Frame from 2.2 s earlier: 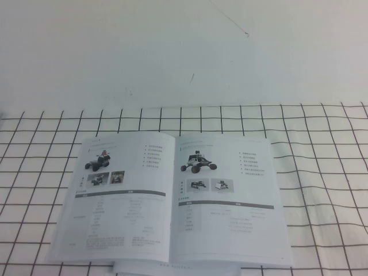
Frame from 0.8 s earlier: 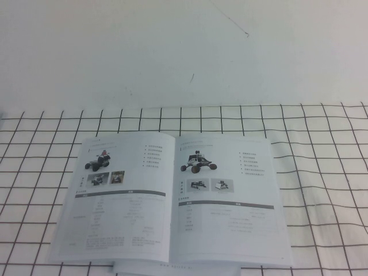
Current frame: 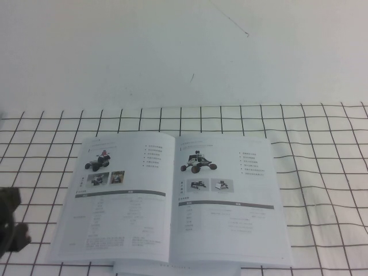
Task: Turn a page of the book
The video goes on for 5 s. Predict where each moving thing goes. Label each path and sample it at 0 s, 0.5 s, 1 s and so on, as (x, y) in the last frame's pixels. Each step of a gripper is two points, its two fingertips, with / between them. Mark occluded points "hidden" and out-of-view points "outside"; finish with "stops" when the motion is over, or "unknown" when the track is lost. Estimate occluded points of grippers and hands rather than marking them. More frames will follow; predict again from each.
open printed booklet: (171, 200) (171, 200) (171, 200) (171, 200) (171, 199) (165, 197) (157, 195) stops
printed book page: (227, 200) (227, 200) (227, 200) (227, 200) (226, 198) (214, 189) (197, 176) (192, 172) (186, 168) (182, 164) (172, 160)
robot's left gripper: (17, 193)/(17, 193) (78, 181)/(78, 181) (83, 199)/(83, 199) (86, 215)/(86, 215) (85, 213)/(85, 213) (86, 212)/(86, 212) (87, 211)/(87, 211) (88, 210)/(88, 210) (95, 188)/(95, 188) (155, 241)/(155, 241) (185, 247)/(186, 247)
robot's right gripper: outside (324, 178)/(324, 178) (268, 188)/(276, 183) (261, 202)/(279, 197) (260, 198)/(279, 197) (238, 187)/(256, 190) (216, 166)/(229, 172) (205, 137)/(214, 144) (190, 133)/(200, 139) (190, 131)/(199, 137) (166, 131)/(176, 135)

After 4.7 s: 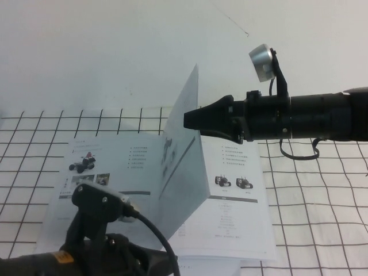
open printed booklet: (157, 195) (157, 195) (157, 196) (157, 196) (160, 196) (164, 196) stops
printed book page: (181, 162) (166, 159) (141, 174) (115, 189) (107, 195) (110, 195) stops
robot's left gripper: (168, 260)/(169, 260) (185, 245)/(185, 245) (155, 219)/(155, 219) (139, 215)/(139, 215) (133, 213)/(133, 213) (142, 228)/(143, 227) (144, 186)/(144, 186) (118, 225)/(118, 225) outside outside outside
robot's right gripper: (186, 121)/(195, 127) (158, 137)/(169, 140) (154, 142)/(163, 144) (184, 185)/(186, 184) (225, 221)/(226, 221) (236, 221)/(236, 221) (249, 177)/(249, 177) outside outside outside outside

